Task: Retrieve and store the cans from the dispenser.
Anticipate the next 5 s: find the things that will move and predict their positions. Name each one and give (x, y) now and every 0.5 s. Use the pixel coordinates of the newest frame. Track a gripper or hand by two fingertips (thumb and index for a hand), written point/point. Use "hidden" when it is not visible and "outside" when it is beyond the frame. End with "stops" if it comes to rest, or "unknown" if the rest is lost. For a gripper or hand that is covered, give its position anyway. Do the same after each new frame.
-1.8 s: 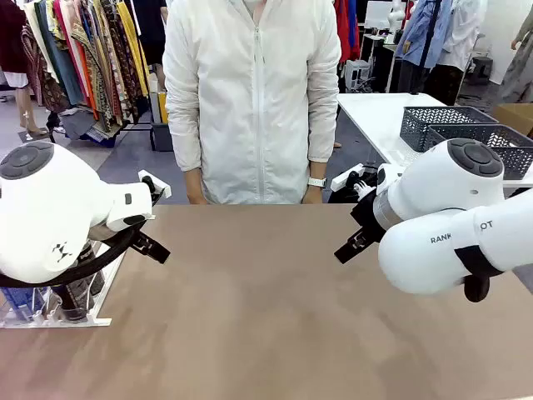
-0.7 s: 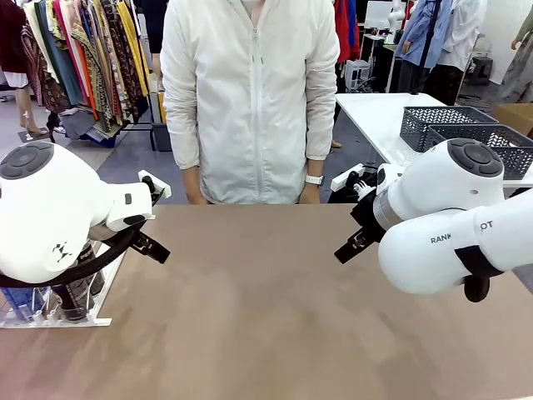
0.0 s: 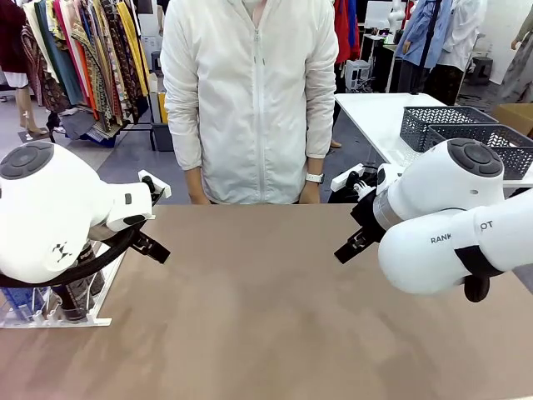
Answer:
dark gray plastic basket: (481, 152) (481, 152) (481, 152) (481, 152) (481, 152) (482, 166) (460, 214) (416, 250) (422, 255) stops
hand on the left: (210, 211)/(205, 224) (210, 211)/(205, 224) (267, 209)/(262, 220) (343, 195)/(341, 206) (445, 155)/(453, 164) (450, 151)/(461, 164) (395, 168)/(398, 189) (356, 191)/(351, 217) (316, 183)/(314, 192) (276, 199)/(273, 210) (257, 209)/(252, 222)
hand on the right: (299, 205)/(304, 219) (300, 204)/(305, 218) (340, 193)/(345, 203) (385, 170)/(388, 179) (430, 127)/(428, 140) (443, 134)/(445, 141) (443, 163)/(450, 163) (417, 196)/(424, 193) (373, 188)/(385, 191) (351, 197)/(359, 205) (346, 201)/(353, 213)
robot's left gripper: (164, 260)/(137, 242) (186, 275)/(160, 261) (90, 195)/(79, 210) outside outside outside outside outside outside (0, 243)/outside (17, 258)/outside
robot's right gripper: (366, 237)/(339, 257) (359, 257)/(333, 266) (445, 218)/(430, 198) outside outside stops

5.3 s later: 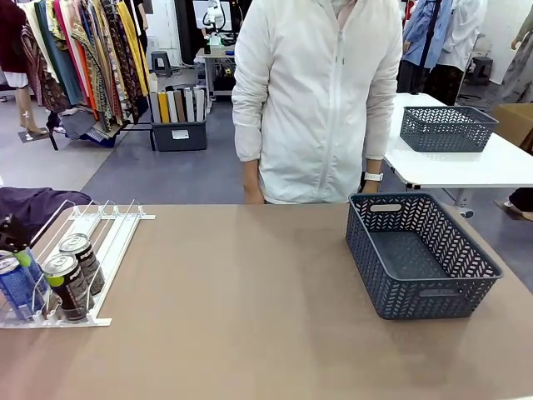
blue drink can: (17, 288) (17, 288) (15, 288) (13, 283) (10, 277) hidden hidden hidden (165, 195) (236, 249) (255, 273)
blue drink can: (24, 267) (24, 267) (24, 267) (24, 268) (23, 270) (17, 280) (11, 290) stops
hand on the left: (264, 209)/(259, 223) (263, 209)/(258, 223) (251, 209)/(246, 223) (242, 209)/(237, 223) (235, 210)/(230, 223) (236, 210)/(231, 224) (241, 211)/(236, 224) stops
hand on the right: (359, 198)/(366, 212) (352, 199)/(358, 212) (339, 203)/(345, 216) (331, 204)/(337, 217) (324, 203)/(330, 217) stops
robot's left gripper: (24, 264)/outside (32, 270)/outside (31, 275)/outside (27, 276)/outside (20, 268)/outside outside outside outside (184, 182)/(158, 182) (250, 247)/(226, 238) (266, 271)/(243, 263)

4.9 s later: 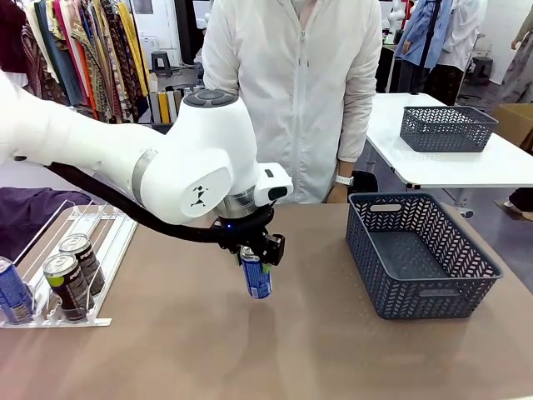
blue drink can: (256, 272) (253, 279) (254, 282) (255, 282) (255, 282) (256, 278) (282, 258) (399, 196) (411, 223) stops
hand on the left: (242, 212)/(236, 225) (239, 212)/(234, 225) (238, 212)/(233, 225) (237, 210)/(232, 224) (263, 219)/(242, 233) (273, 254)/(247, 264) (294, 243)/(281, 250) (405, 178)/(411, 197) (419, 207)/(426, 221) (302, 176)/(297, 183) (268, 199)/(262, 210)
hand on the right: (327, 204)/(332, 217) (326, 203)/(331, 217) (324, 204)/(329, 217) (324, 204)/(329, 217) (325, 202)/(331, 215) (330, 201)/(336, 212) (333, 201)/(338, 212) (342, 200)/(347, 211) (354, 198)/(359, 209) (364, 202)/(369, 214) (361, 202)/(366, 215)
robot's left gripper: (267, 269)/(244, 260) (263, 277)/(240, 269) (270, 278)/(238, 265) (276, 251)/(236, 239) (218, 179)/(179, 188) (10, 140)/outside outside outside outside outside outside

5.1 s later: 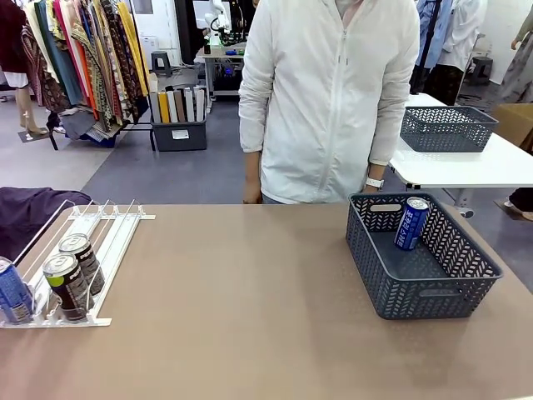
blue drink can: (11, 290) (11, 290) (11, 290) (11, 290) (11, 290) (11, 290) (11, 291) (8, 279) (3, 238) (9, 201) (31, 193)
hand on the left: (261, 203)/(255, 215) (262, 203)/(256, 216) (257, 206)/(251, 218) (251, 208)/(245, 221) (242, 211)/(237, 225) stops
hand on the right: (361, 202)/(366, 215) (361, 203)/(366, 216) (354, 204)/(360, 216) (348, 204)/(353, 217) (335, 204)/(341, 218) stops
robot's left gripper: outside outside outside (11, 263)/outside (20, 277)/outside (23, 278)/outside (16, 282)/outside (15, 278)/outside outside outside outside

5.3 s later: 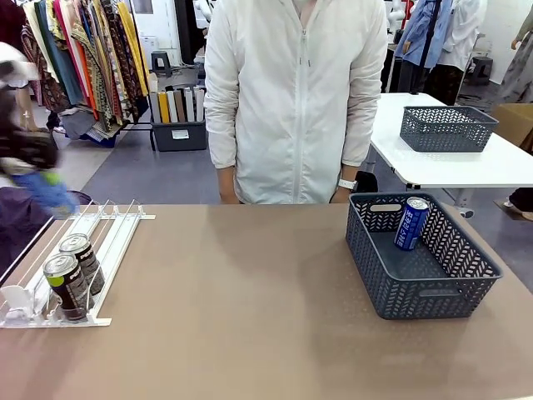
blue drink can: (43, 188) (190, 231) (242, 270) (244, 275) (245, 276) (246, 276) (262, 264) (302, 233) (348, 215) (382, 217) (381, 222)
hand on the left: (239, 212)/(234, 226) (239, 212)/(234, 226) (239, 212)/(234, 226) (239, 212)/(234, 226) (239, 212)/(234, 226) (254, 198)/(252, 211) (280, 185)/(279, 199) (310, 187)/(304, 204) (356, 191)/(348, 209) (391, 191)/(385, 205) (334, 191)/(329, 205)
hand on the right: (331, 204)/(336, 218) (331, 204)/(336, 218) (331, 204)/(336, 218) (331, 204)/(336, 218) (331, 204)/(336, 218) (330, 204)/(336, 218) (331, 203)/(336, 217) (333, 202)/(339, 214) (337, 201)/(342, 211) (345, 199)/(351, 211) (355, 200)/(360, 213)
robot's left gripper: (41, 181)/(8, 183) (201, 224)/(177, 219) (254, 268)/(231, 261) (256, 273)/(233, 266) (260, 272)/(231, 263) (259, 228)/(219, 220) (159, 160)/(124, 172) outside outside outside outside

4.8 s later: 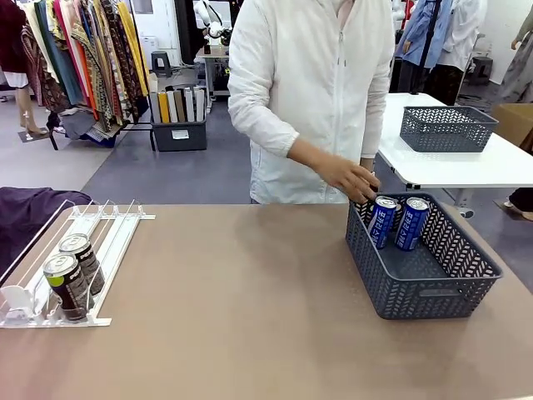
dark gray plastic basket: (422, 255) (422, 255) (422, 255) (422, 255) (422, 255) (423, 254) (428, 230) (443, 189) (462, 171) (482, 152) (482, 152)
blue drink can: (411, 223) (411, 223) (411, 223) (411, 223) (411, 223) (411, 222) (409, 202) (415, 169) (434, 156) (452, 143) (452, 143)
blue drink can: (381, 222) (381, 222) (381, 222) (381, 222) (381, 222) (380, 221) (384, 203) (403, 173) (431, 161) (458, 149) (458, 149)
black soda can: (68, 287) (68, 287) (68, 287) (68, 287) (68, 287) (68, 287) (68, 287) (63, 281) (50, 266) (37, 252) (17, 217)
black soda can: (82, 265) (82, 265) (82, 265) (82, 265) (82, 265) (82, 265) (82, 265) (82, 266) (80, 270) (78, 273) (68, 287)
hand on the left: (379, 183)/(375, 198) (266, 203)/(260, 216) (264, 203)/(257, 216) (299, 197)/(295, 209) (350, 192)/(348, 212) (357, 203)/(356, 237) (369, 191)/(373, 216) (401, 169)/(410, 184) (432, 158)/(439, 173) (462, 148)/(467, 162) (356, 197)/(350, 207)
hand on the right: (353, 198)/(358, 211) (359, 202)/(364, 215) (362, 201)/(367, 214) (393, 193)/(399, 203) (428, 190)/(439, 196) (421, 197)/(436, 200) (413, 178)/(426, 181) (408, 148)/(416, 151) (423, 137)/(423, 144) (437, 126)/(431, 138) (372, 174)/(383, 176)
robot's left gripper: outside outside (33, 231)/outside (64, 255)/(17, 254) (65, 258)/(17, 257) (84, 274)/(39, 273) (88, 277)/(45, 277) (84, 279)/(52, 279) (82, 279)/(54, 279) (55, 244)/(21, 244) (13, 195)/outside

